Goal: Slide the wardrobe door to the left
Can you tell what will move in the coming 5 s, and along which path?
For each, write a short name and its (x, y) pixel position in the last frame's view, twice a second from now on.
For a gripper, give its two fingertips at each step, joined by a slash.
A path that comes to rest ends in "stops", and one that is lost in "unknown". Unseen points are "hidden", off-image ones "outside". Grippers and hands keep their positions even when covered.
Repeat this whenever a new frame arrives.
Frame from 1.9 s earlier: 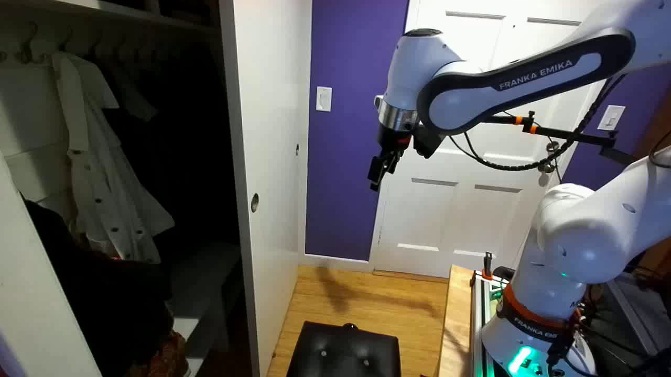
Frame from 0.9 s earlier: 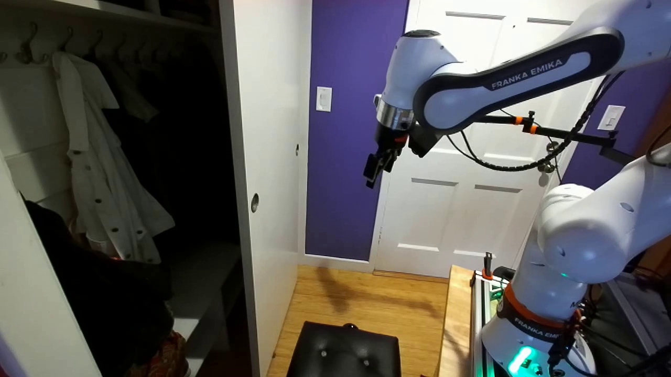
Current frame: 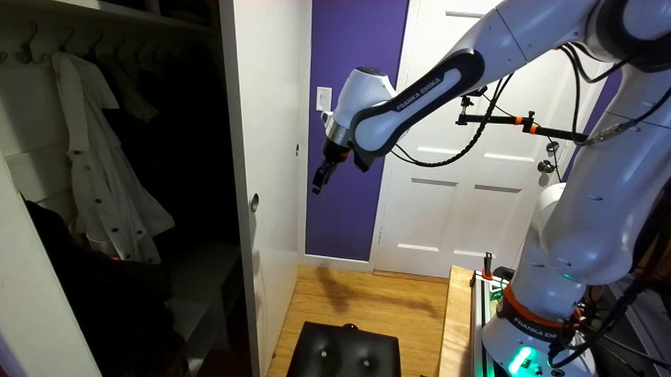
white sliding wardrobe door: (268, 159) (268, 159) (268, 159) (268, 159) (268, 159) (268, 159) (268, 159) (268, 159) (264, 160) (254, 163) (238, 167)
gripper: (323, 183)/(316, 192) (296, 197)/(295, 198) (286, 200)/(286, 200) (281, 201)/(281, 201) (270, 203)/(270, 203) (259, 205)/(259, 205) (254, 207)/(254, 207) (254, 207)/(253, 208) (251, 209)/(251, 209) (240, 223)/(240, 223) (222, 246)/(221, 246)

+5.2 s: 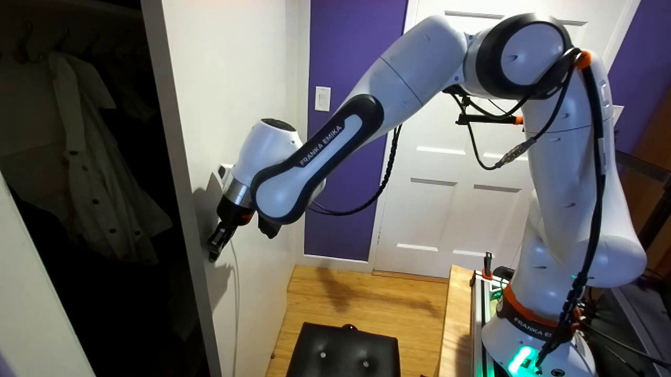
white sliding wardrobe door: (231, 169) (215, 171) (207, 171) (199, 172) (194, 172) (182, 172) (163, 174) (150, 176) stops
gripper: (214, 256)/(213, 256) (197, 278)/(197, 278) (184, 296)/(184, 296) (180, 300)/(180, 301) (180, 301)/(179, 301) (175, 306)/(175, 307) (145, 347)/(145, 347) (146, 376)/(145, 376) (173, 359)/(173, 360) (223, 310)/(218, 322) (289, 254)/(282, 283)

